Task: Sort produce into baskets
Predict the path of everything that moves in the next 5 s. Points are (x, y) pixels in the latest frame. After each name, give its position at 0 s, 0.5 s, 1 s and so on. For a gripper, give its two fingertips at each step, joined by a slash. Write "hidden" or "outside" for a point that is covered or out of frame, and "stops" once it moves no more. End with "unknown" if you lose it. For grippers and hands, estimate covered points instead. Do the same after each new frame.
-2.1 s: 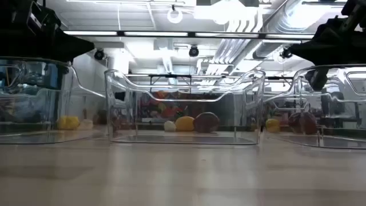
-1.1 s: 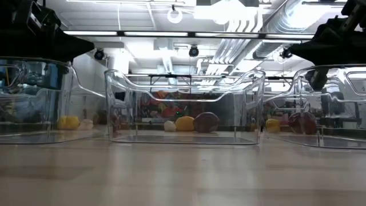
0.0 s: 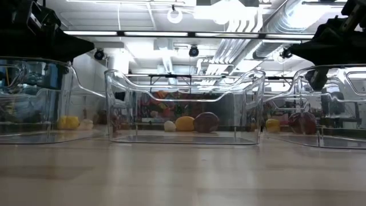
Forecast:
robot's right gripper: (291, 53)/(291, 53) (291, 53)/(291, 53) (291, 53)/(291, 53) (296, 2)/(296, 2) outside outside outside outside outside outside outside

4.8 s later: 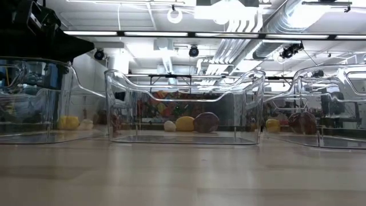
yellow lemon: hidden hidden hidden hidden (343, 74) (337, 112) (341, 127) stops
yellow lemon: (272, 126) (272, 126) (272, 126) (272, 126) (272, 126) (272, 126) (272, 126) (272, 126) (269, 121) (266, 116) (270, 79)
robot's right gripper: outside outside outside outside (343, 60)/(352, 64) (317, 59)/(336, 67) (265, 74)/(284, 76) (263, 115)/(282, 116) (265, 130)/(283, 130) (264, 131)/(274, 131) (252, 72)/(261, 77)

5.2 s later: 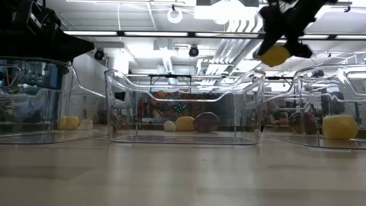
yellow lemon: (274, 55) (321, 64) (314, 98) (309, 127) stops
red apple: (302, 123) (302, 123) (302, 123) (302, 123) (302, 123) (302, 123) (302, 123) (302, 123) (297, 116) (266, 81) (221, 38)
robot's right gripper: (262, 57)/(271, 66) (306, 69)/(312, 81) (295, 56)/(296, 74) (251, 70)/(270, 75) (268, 86)/(289, 87) (278, 95)/(303, 94) (290, 109)/(317, 108) (294, 127)/(320, 124) (297, 135)/(322, 130) (245, 83)/(261, 92) (200, 29)/(211, 58)

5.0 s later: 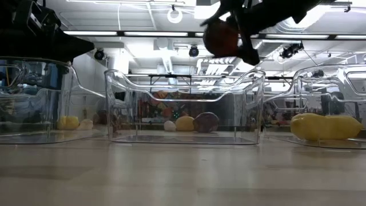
red apple: (221, 38) (209, 42) (158, 113) (141, 114) stops
dark red apple: (206, 122) (206, 122) (206, 122) (206, 122) (206, 122) (206, 122) (207, 119) (206, 99) (199, 37) (195, 35) (194, 70)
robot's right gripper: (200, 29)/(211, 58) (186, 33)/(200, 66) (182, 6)/(185, 39) (175, 26)/(187, 49) (197, 103)/(218, 106) (201, 114)/(222, 119) (200, 125)/(220, 132) (198, 102)/(213, 108) (184, 20)/(192, 44) (178, 28)/(189, 46) (174, 30)/(189, 49)

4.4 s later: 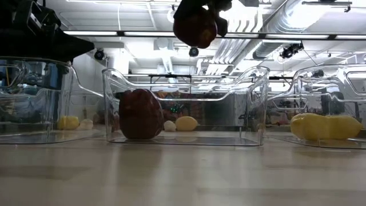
dark red apple: (195, 28) (195, 63) (194, 98) (184, 118) stops
red apple: (105, 118) (105, 118) (105, 118) (105, 118) (105, 118) (105, 118) (105, 118) (105, 118) (105, 118) (105, 118) (122, 97)
robot's left gripper: (94, 46)/(94, 46) (94, 46)/(94, 46) (94, 46)/(94, 46) (94, 46)/(94, 46) (94, 22)/(94, 22) (111, 15)/(111, 15) (137, 14)/(137, 14) (125, 81)/(132, 76) (106, 113)/(120, 109) (99, 127)/(115, 126) (120, 102)/(130, 99)
robot's right gripper: (178, 24)/(187, 44) (175, 29)/(189, 48) (172, 40)/(191, 60) (176, 12)/(190, 36) (220, 32)/(228, 45) (217, 38)/(224, 59) (205, 15)/(209, 40) (203, 13)/(208, 38) (205, 17)/(210, 42) (207, 23)/(212, 46) (207, 22)/(212, 45)

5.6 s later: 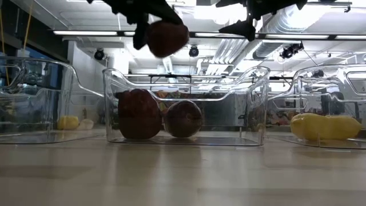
red apple: (167, 38) (189, 46) (207, 118) (206, 118) (208, 119) (211, 119) stops
robot's left gripper: (176, 42)/(180, 25) (199, 54)/(206, 26) (195, 49)/(200, 21) outside outside outside outside outside outside outside outside
robot's right gripper: (215, 9)/(219, 32) (218, 15)/(221, 37) outside/(216, 11) outside outside outside outside/(216, 1) stops

